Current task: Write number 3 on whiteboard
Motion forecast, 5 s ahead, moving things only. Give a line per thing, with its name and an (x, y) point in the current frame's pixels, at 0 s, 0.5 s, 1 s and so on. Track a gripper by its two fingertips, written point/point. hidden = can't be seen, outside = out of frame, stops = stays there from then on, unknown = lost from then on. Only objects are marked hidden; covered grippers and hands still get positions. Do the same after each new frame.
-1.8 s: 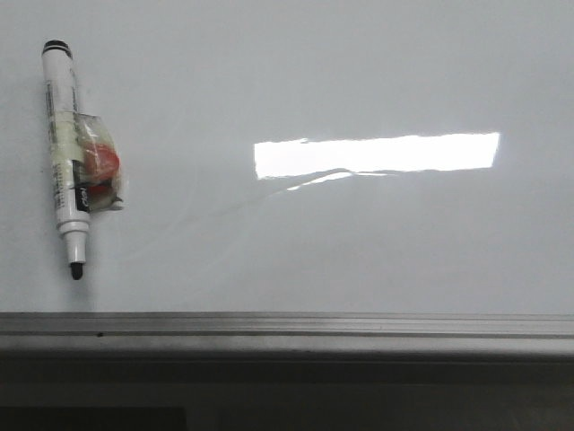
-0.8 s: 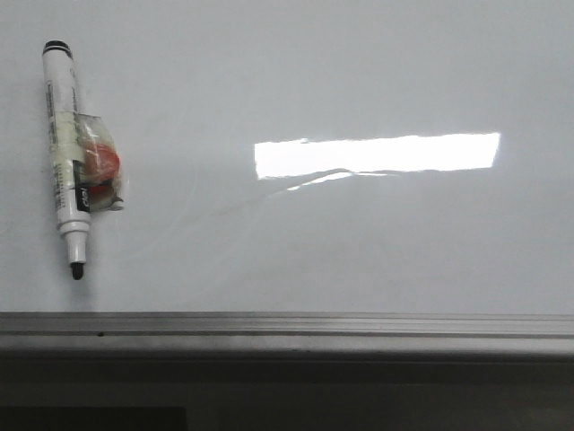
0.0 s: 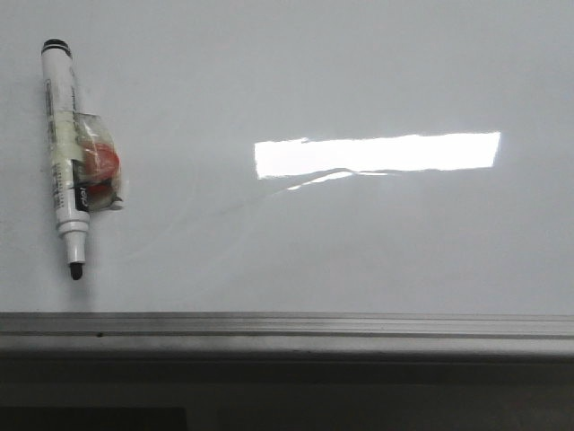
white marker with taped red magnet: (77, 158) (77, 158) (77, 158) (77, 158) (77, 158) (98, 154) (126, 145) (127, 135) (137, 127) (142, 119) (183, 59)
left gripper: outside outside outside outside (75, 165)/(46, 164) (113, 212)/(75, 199) (124, 207)/(95, 193) (115, 201)/(89, 179) (119, 191)/(95, 158) (123, 184)/(100, 141) outside

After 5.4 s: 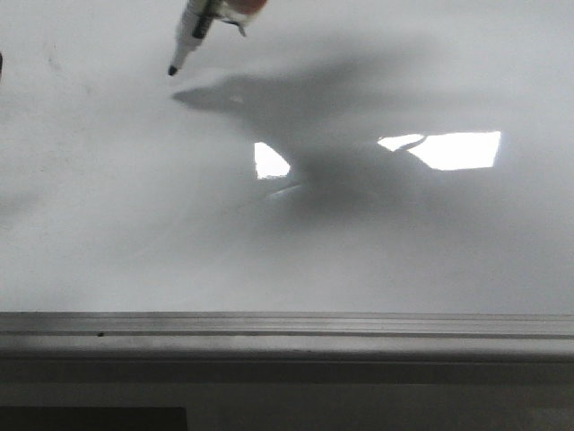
white marker with taped red magnet: (226, 3) (261, 17) (253, 72) (225, 99) (149, 58) (104, 56) (87, 75) (50, 114) (39, 144) (40, 147) (41, 149)
left gripper: outside outside outside outside outside (109, 170)/(69, 109) (98, 152)/(67, 123) (71, 176)/(42, 165) (61, 199)/(32, 190) outside outside
right gripper: outside outside (243, 38)/(277, 34) (202, 66)/(243, 60) (131, 16)/(177, 12) (85, 9)/(137, 5) (87, 13)/(141, 7) outside outside outside outside

